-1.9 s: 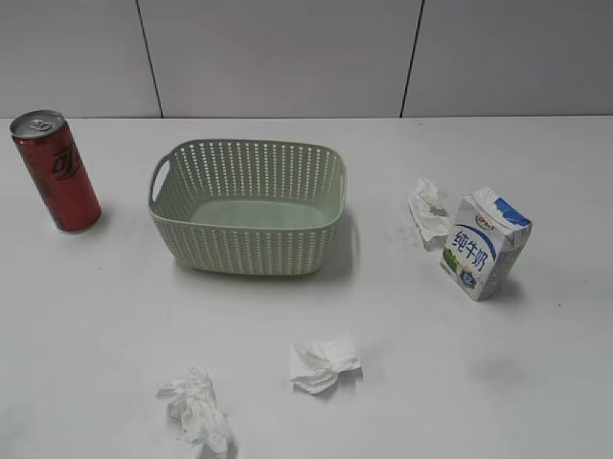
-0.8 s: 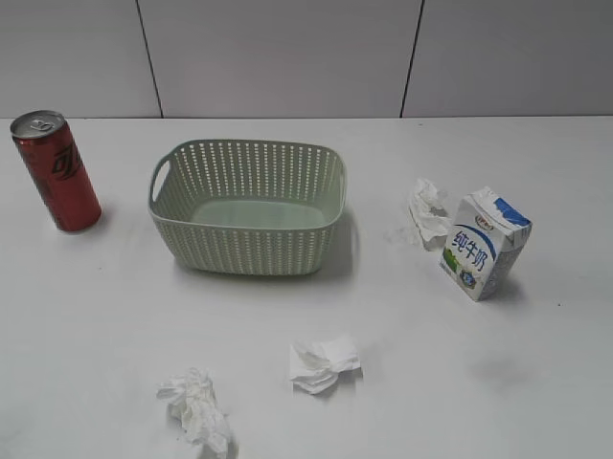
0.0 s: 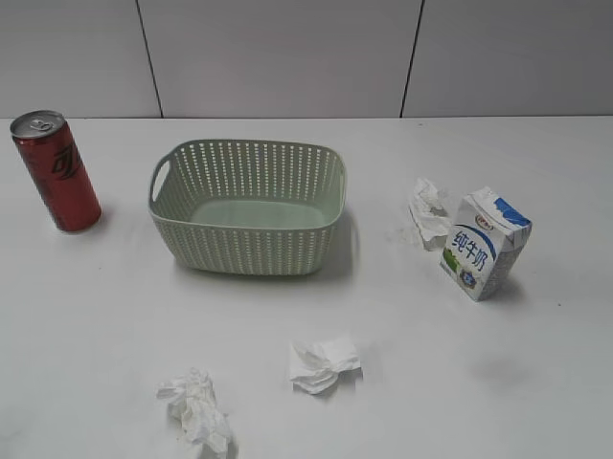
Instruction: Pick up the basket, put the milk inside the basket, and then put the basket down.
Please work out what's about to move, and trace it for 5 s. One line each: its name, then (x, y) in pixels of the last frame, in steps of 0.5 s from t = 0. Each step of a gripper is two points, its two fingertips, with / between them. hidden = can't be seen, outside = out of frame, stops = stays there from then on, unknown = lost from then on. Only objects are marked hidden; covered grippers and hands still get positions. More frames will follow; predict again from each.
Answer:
green plastic basket: (248, 207) (248, 207) (248, 207) (248, 207) (248, 207) (248, 207) (247, 195) (245, 185) (242, 179) stops
robot's left gripper: outside outside (0, 5)/(69, 13) (119, 139)/(170, 147) (148, 199)/(190, 206) (171, 201)/(180, 202) (174, 199)/(174, 199) (164, 173)/(164, 173) stops
robot's right gripper: outside outside outside outside outside outside outside outside outside (553, 161)/outside (506, 197)/(544, 187)

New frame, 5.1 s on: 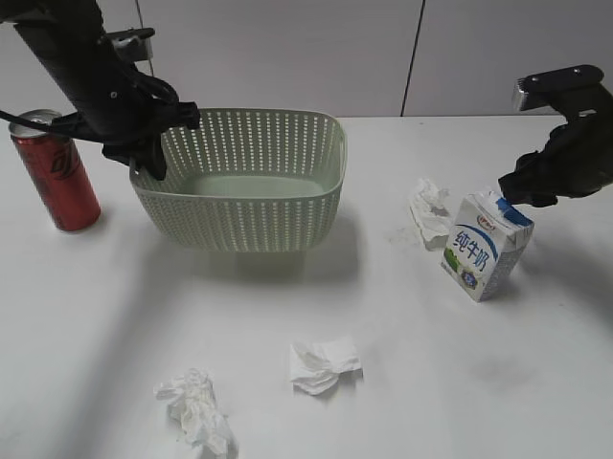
robot's right gripper: (508, 197)/(532, 191) (513, 184)/(521, 182) (510, 139)/(562, 126) (571, 155)/outside outside outside outside outside outside outside (502, 188)/(560, 169)

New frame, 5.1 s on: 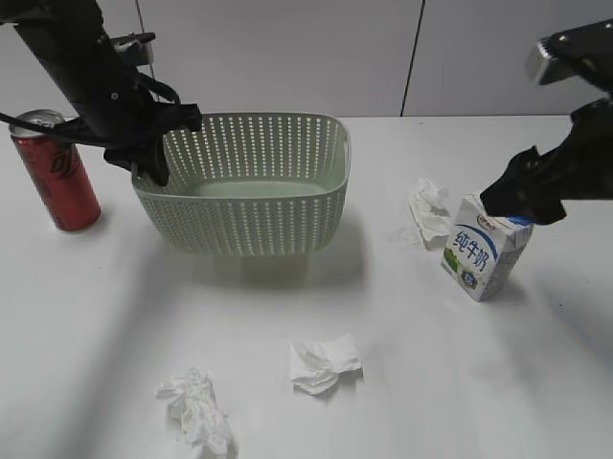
green plastic basket: (244, 183) (242, 184) (241, 184) (240, 185) (241, 183) (243, 176) (243, 174) (241, 180) (243, 183) (245, 190) (246, 202)
white and blue milk carton: (486, 244) (486, 244) (484, 244) (466, 178) (402, 98) (288, 87) (277, 149) (276, 166) (277, 171) (279, 179) (279, 189)
robot's left gripper: (164, 182)/(164, 182) (163, 182)/(163, 182) (162, 182)/(162, 182) (161, 182)/(161, 182) (161, 181)/(161, 181) (164, 175)/(164, 175) (163, 170)/(163, 170) (162, 172)/(162, 172) (162, 171)/(162, 171) (170, 183)/(170, 183) (160, 193)/(189, 192)
robot's right gripper: (492, 202)/(547, 180) (468, 242)/(516, 222) (472, 266)/(497, 256) (475, 230)/(498, 220) (389, 85)/(413, 71) (274, 131)/(294, 116) (268, 165)/(290, 147) (256, 108)/(288, 82) (424, 44)/(476, 26) (540, 175)/(601, 154) (599, 210)/outside

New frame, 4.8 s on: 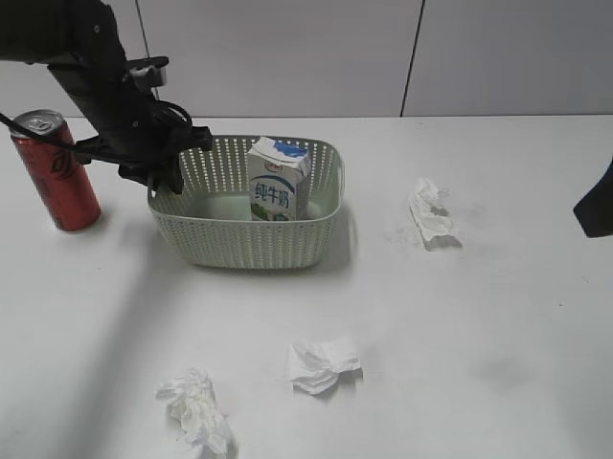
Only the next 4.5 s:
robot's left gripper: (170, 191)/(179, 191) (115, 163)/(167, 164) outside/(72, 28) outside outside outside outside outside outside outside
robot's right gripper: (590, 218)/outside (600, 210)/outside outside outside outside outside outside outside outside outside

